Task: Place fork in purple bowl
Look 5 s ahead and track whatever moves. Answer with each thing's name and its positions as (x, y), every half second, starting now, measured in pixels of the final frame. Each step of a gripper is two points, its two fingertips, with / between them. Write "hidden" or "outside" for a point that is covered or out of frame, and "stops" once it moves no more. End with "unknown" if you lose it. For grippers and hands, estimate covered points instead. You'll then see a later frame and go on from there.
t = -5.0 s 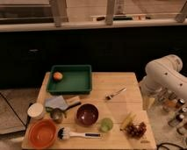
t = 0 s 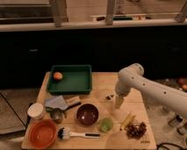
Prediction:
robot's right gripper: (116, 108)/(115, 91) (114, 108)/(115, 91) (114, 108)/(115, 91) (115, 108)/(116, 92) (115, 109)/(117, 93) (115, 109)/(118, 94) (116, 109)/(118, 94) (116, 108)/(118, 95) (116, 108)/(118, 95) (117, 106)/(118, 96) (119, 102)/(120, 100)

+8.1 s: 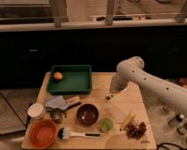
robot's right gripper: (111, 96)/(110, 91) (114, 99)/(110, 84) (115, 99)/(110, 82) (116, 98)/(111, 82) (117, 97)/(114, 86) (116, 99)/(112, 87) (116, 100)/(112, 88) (115, 96)/(114, 92) (115, 95)/(114, 93) (116, 95)/(115, 94) (114, 93)/(114, 92)

